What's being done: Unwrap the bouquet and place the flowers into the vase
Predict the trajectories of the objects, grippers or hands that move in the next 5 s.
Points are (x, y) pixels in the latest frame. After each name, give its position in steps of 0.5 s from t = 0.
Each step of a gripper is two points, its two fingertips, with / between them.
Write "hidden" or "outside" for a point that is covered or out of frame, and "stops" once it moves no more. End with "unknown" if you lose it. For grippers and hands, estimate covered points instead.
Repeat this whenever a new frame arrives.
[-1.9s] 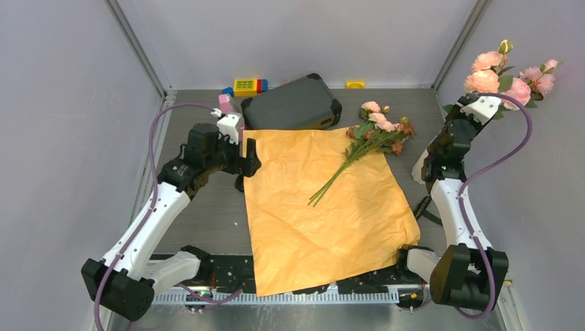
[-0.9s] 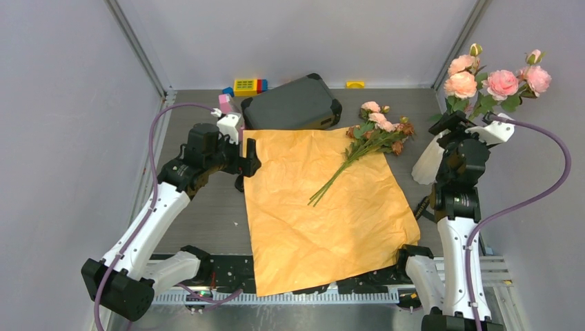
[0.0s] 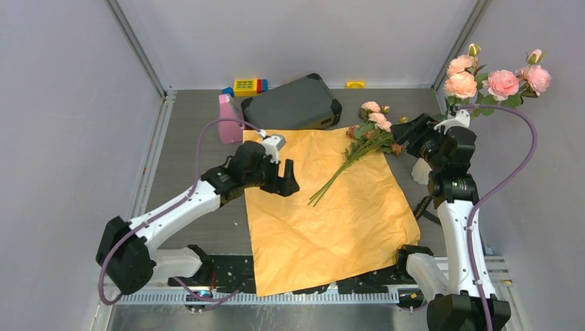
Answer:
brown rose stem: (366, 153) (366, 153) (366, 153) (366, 153) (366, 153) (366, 152) (366, 150) (366, 144) (364, 136) (356, 129) (345, 126)
robot's left gripper: (279, 180)/(298, 186) (292, 192)/(310, 196) (290, 193)/(307, 197) (288, 192)/(306, 196) (286, 193)/(304, 196) (285, 194)/(303, 197) (285, 193)/(303, 196) (284, 192)/(302, 195) (286, 192)/(304, 195) (302, 192)/(318, 193) (316, 190)/(320, 190)
robot's right gripper: (392, 126)/(407, 134) (350, 161)/(358, 167) (346, 162)/(353, 166) (346, 155)/(351, 158) (348, 153)/(353, 157) (351, 155)/(356, 159) (351, 155)/(353, 157) (353, 153)/(353, 153) (355, 141)/(355, 141) (346, 135)/(346, 135) (333, 138)/(333, 138)

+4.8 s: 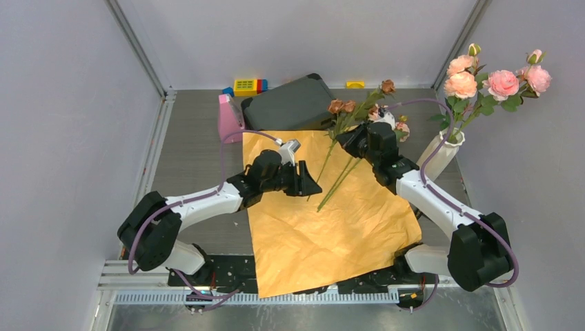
brown rose stem: (348, 125) (338, 127) (336, 117) (334, 122) (335, 120) (356, 105) (426, 75) (494, 52) (497, 59) (496, 68) (496, 77)
robot's left gripper: (313, 189)/(321, 189) (319, 189)/(320, 189) (318, 184)/(318, 184) (315, 192)/(315, 192) (314, 194)/(315, 194) (301, 187)/(314, 190) (238, 144)/(259, 148) (224, 149)/(247, 151) (217, 150)/(242, 152) stops
robot's right gripper: (338, 137)/(338, 137) (325, 137)/(331, 139) (318, 140)/(328, 145) (316, 131)/(323, 135) (318, 128)/(319, 128) (335, 122)/(336, 122) (408, 93)/(408, 93) (486, 62)/(487, 62) (504, 53)/(504, 53) (493, 65)/(493, 65) (483, 86)/(483, 86)

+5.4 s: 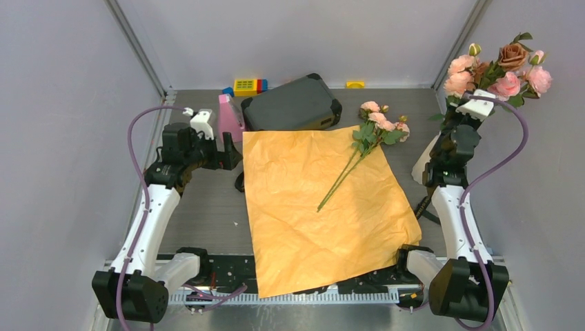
brown rose stem: (486, 90) (476, 103) (466, 114) (459, 117) (459, 117) (459, 117) (459, 117) (459, 117) (461, 101) (455, 96) (461, 106)
robot's left gripper: (218, 153)/(242, 156) (220, 156)/(243, 158) (221, 156)/(244, 158) (221, 156)/(244, 158) (227, 160)/(249, 161) (278, 179)/(298, 184) (304, 185)/(321, 190) (297, 189)/(313, 193) (294, 186)/(310, 190) stops
robot's right gripper: (474, 100)/(474, 100) (464, 115)/(466, 116) (454, 119)/(469, 127) (439, 122)/(466, 135) (413, 128)/(439, 140) (385, 149)/(404, 159) (364, 165)/(375, 174) (362, 155)/(369, 162) (369, 147)/(373, 152) stops

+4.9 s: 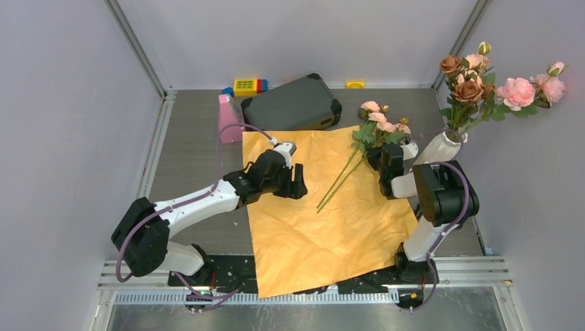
peach rose stem: (466, 93) (443, 106) (435, 111) (435, 111) (435, 111) (435, 111) (435, 111) (435, 111) (435, 111) hidden (435, 111)
large pink rose stem: (512, 105) (489, 96) stops
brown rose stem: (459, 101) (471, 131) (455, 131) (452, 131) (450, 131) (450, 131) (449, 131) (449, 131) (449, 131) hidden hidden
peach rose stem: (373, 155) (378, 148) (375, 145) (362, 144) (350, 142) (336, 139) (324, 139) (317, 137) (316, 121) (380, 73) hidden
robot's left gripper: (291, 187)/(307, 190) (289, 186)/(304, 189) (290, 186)/(304, 190) (296, 185)/(311, 189) (304, 185)/(318, 190) (312, 192)/(323, 195) (321, 194)/(321, 194) (316, 193)/(316, 193) (312, 190)/(319, 195) (265, 161)/(285, 166) (231, 157)/(253, 159)
robot's right gripper: (371, 149)/(371, 150) (380, 141)/(381, 142) (376, 138)/(377, 139) (365, 138)/(366, 139) (345, 138)/(346, 138) (327, 138)/(328, 139) (317, 135)/(321, 136) (303, 135)/(313, 136) (301, 135)/(301, 135) (364, 70)/(365, 70) outside

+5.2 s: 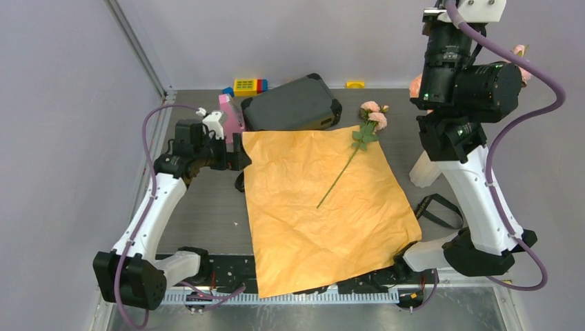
peach rose stem: hidden hidden hidden (521, 33) (522, 44) (515, 55) (508, 65) (503, 77) (490, 80) (482, 99) (472, 113)
robot's right gripper: outside outside (534, 8)/(536, 9) (518, 35)/(520, 35) (529, 43)/(531, 44) (506, 52)/(507, 52) (492, 69)/(494, 70) (486, 80)/(495, 84) (473, 82)/(496, 90) (464, 91)/(494, 100) (455, 103)/(489, 114)

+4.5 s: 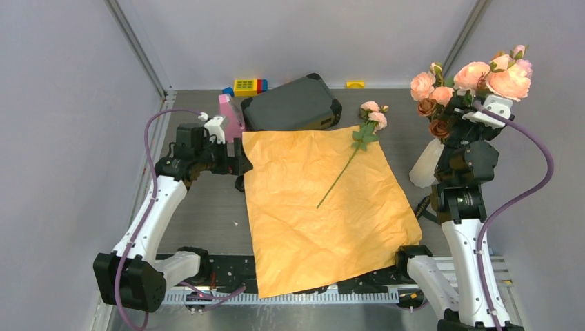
peach rose stem: (482, 101) (471, 114) (464, 126) (462, 129) stops
small pale pink rose stem: (358, 146) (358, 146) (358, 146) (358, 146) (358, 146) (358, 146) (359, 146) (361, 146) (354, 153) (352, 159) (362, 165)
robot's left gripper: (230, 164)/(252, 166) (232, 165)/(253, 166) (232, 165)/(253, 167) (240, 169)/(260, 173) (269, 179)/(289, 185) (310, 181)/(327, 189) (335, 175)/(346, 182) (339, 177)/(341, 179) (333, 185)/(334, 186) (333, 192)/(334, 193) (334, 202)/(335, 203)
robot's right gripper: (463, 92)/(493, 101) (454, 103)/(488, 115) (449, 117)/(482, 130) (443, 138)/(471, 151) (405, 160)/(425, 172) (392, 168)/(408, 180) (390, 169)/(404, 181) (388, 169)/(402, 182) (385, 167)/(399, 179) (374, 161)/(384, 173) (366, 161)/(374, 175)

